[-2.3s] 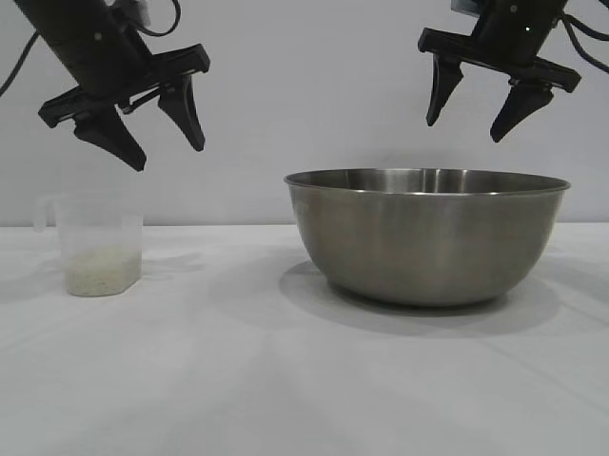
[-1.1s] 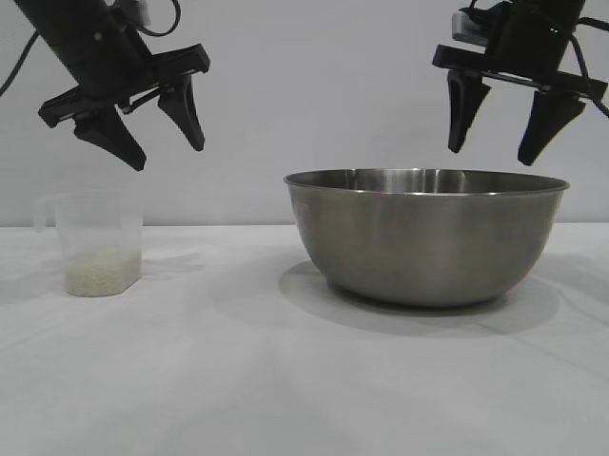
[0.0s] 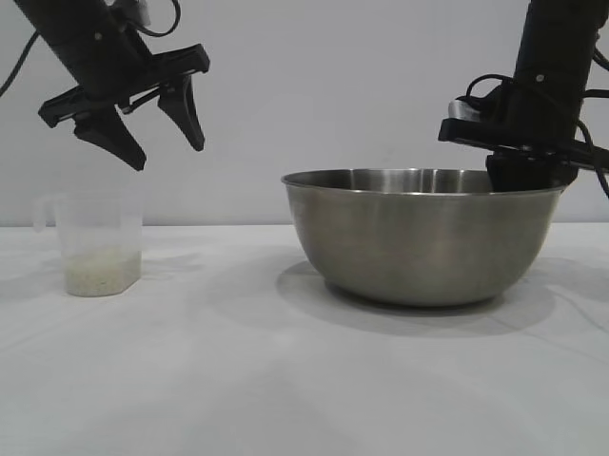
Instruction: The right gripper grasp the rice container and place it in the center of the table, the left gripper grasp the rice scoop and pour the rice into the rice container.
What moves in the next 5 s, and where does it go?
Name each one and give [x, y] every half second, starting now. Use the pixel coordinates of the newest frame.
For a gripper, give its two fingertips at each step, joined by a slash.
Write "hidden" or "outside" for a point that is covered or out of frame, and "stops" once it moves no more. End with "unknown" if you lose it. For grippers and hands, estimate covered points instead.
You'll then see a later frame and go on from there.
stainless steel bowl: [423, 236] [351, 238] [327, 243] stops
left gripper: [140, 169]/[200, 149] [140, 168]/[200, 148] [140, 168]/[200, 148] [140, 168]/[200, 148] [140, 168]/[200, 148] [140, 168]/[200, 148] [140, 168]/[200, 148] [140, 168]/[200, 148] [140, 169]/[200, 149] [131, 126]/[190, 110] [118, 66]/[176, 54]
right gripper: [521, 233]/[539, 235] [459, 234]/[475, 235] [413, 235]/[475, 241] [431, 147]/[510, 151] [537, 115]/[570, 119] [607, 96]/[607, 100] outside outside outside outside outside

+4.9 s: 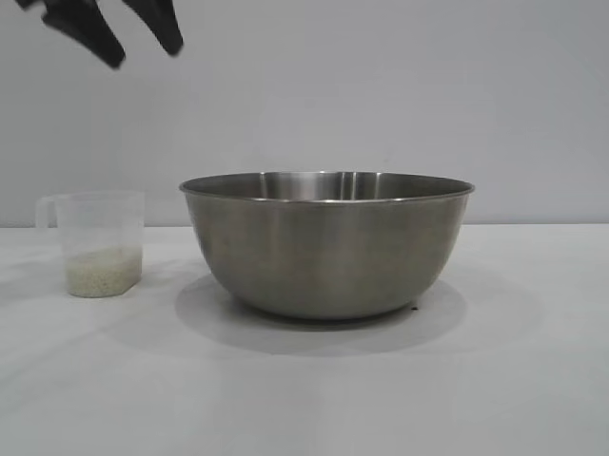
clear plastic measuring cup: [98, 243] [98, 243] [98, 243] [98, 243] [98, 243] [98, 243] [98, 243] [98, 243] [98, 243] [100, 243] [143, 171]
left gripper: [118, 66]/[176, 54] outside outside outside outside outside outside [29, 220]/[34, 190] [42, 223]/[51, 195] [71, 228]/[91, 213] [121, 159]/[136, 141]

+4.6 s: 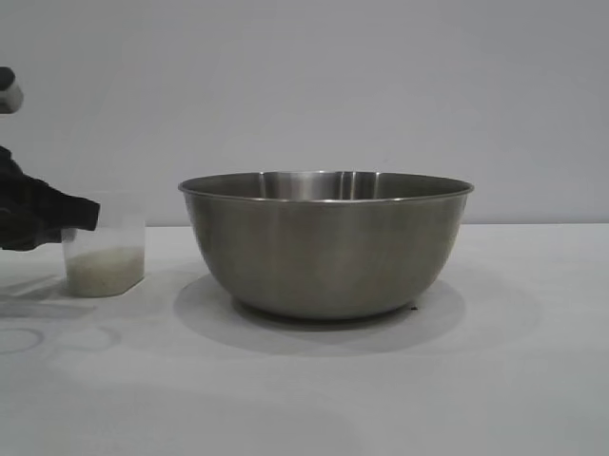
clear plastic measuring cup: [101, 243] [149, 161] [197, 84] [253, 41] [306, 49] [305, 115] [303, 122] [301, 122] [305, 114] [285, 79] [227, 60]
left gripper: [74, 229]/[96, 216] [127, 149]/[141, 130] [179, 69]/[187, 49] [234, 3]/[242, 0] [303, 0]/[307, 0] [348, 71]/[352, 59] [354, 85]/[360, 72] [357, 89]/[365, 77] [361, 80]/[368, 68] [332, 35]/[336, 24] [244, 20]/[248, 10]

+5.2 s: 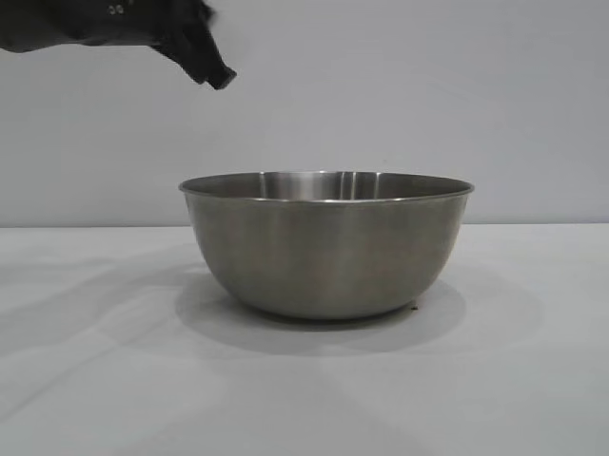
clear plastic measuring cup: [204, 59] [145, 75] [122, 140] [116, 177] [114, 208] [111, 238] stops
left gripper: [207, 23]/[213, 14] [170, 70]/[185, 70] [137, 120]/[154, 118] [114, 167]/[133, 159] [94, 214]/[114, 198] [74, 257]/[93, 234] [54, 226]/[44, 172] [34, 189]/[12, 120] [17, 144]/[0, 81] outside outside

